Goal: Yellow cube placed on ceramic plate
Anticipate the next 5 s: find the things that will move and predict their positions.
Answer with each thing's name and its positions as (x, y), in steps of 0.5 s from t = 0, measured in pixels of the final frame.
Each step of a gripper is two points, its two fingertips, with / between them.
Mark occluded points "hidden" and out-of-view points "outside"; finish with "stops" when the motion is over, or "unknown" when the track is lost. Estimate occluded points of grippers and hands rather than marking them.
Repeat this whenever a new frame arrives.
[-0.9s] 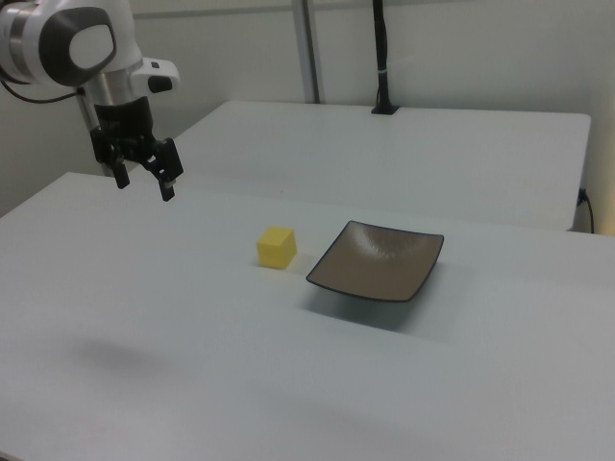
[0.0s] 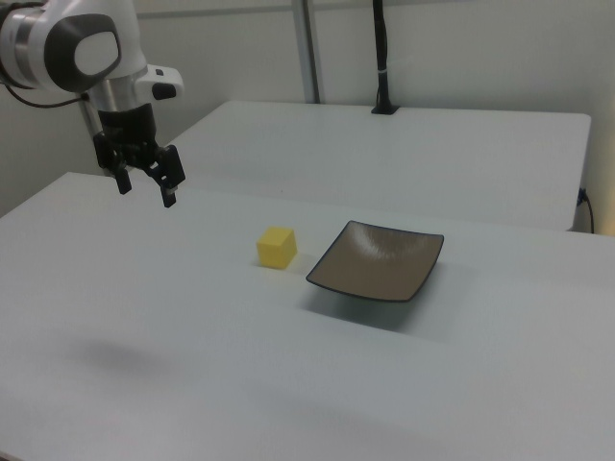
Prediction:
yellow cube: (277, 248) (277, 248) (277, 248) (277, 248) (277, 248) (277, 248) (277, 248) (277, 248) (277, 248) (276, 239) (275, 219)
gripper: (169, 204)/(128, 192) (180, 191)/(139, 180) (210, 192)/(171, 181) (228, 190)/(190, 181) (243, 183)/(207, 173) (259, 192)/(224, 182) (279, 207)/(245, 197) (291, 226)/(258, 216) (296, 247)/(263, 240) (295, 251)/(265, 244) (292, 251)/(271, 246)

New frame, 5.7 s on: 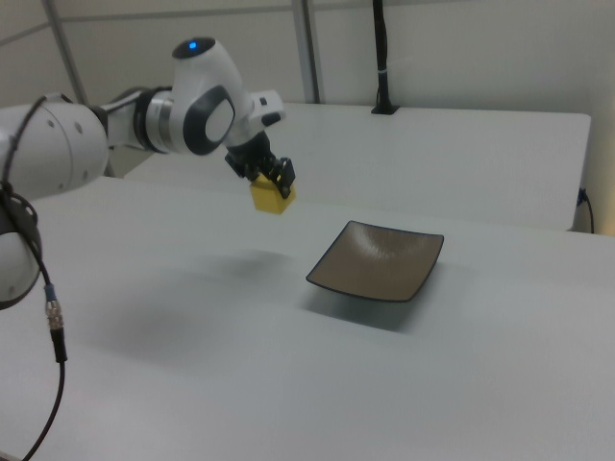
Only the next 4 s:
yellow cube: (273, 192) (296, 199) (320, 206) (340, 218) (355, 234) (371, 251) (372, 258) stops
gripper: (286, 197)/(264, 192) (296, 187)/(273, 181) (331, 197)/(305, 195) (363, 221)/(336, 219) (385, 234)/(358, 232) (386, 253)/(359, 251) (386, 259)/(360, 256) (395, 244)/(353, 240) (352, 196)/(310, 186)

